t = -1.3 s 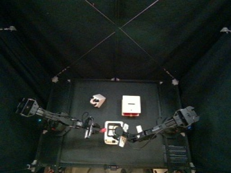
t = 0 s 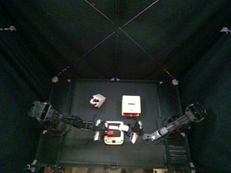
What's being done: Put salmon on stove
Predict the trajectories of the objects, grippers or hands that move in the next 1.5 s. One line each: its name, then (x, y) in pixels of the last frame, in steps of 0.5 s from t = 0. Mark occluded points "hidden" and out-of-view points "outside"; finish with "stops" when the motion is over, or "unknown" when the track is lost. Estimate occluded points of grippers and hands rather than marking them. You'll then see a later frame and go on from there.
red salmon piece: (110, 133) (113, 134) (115, 133) (115, 133)

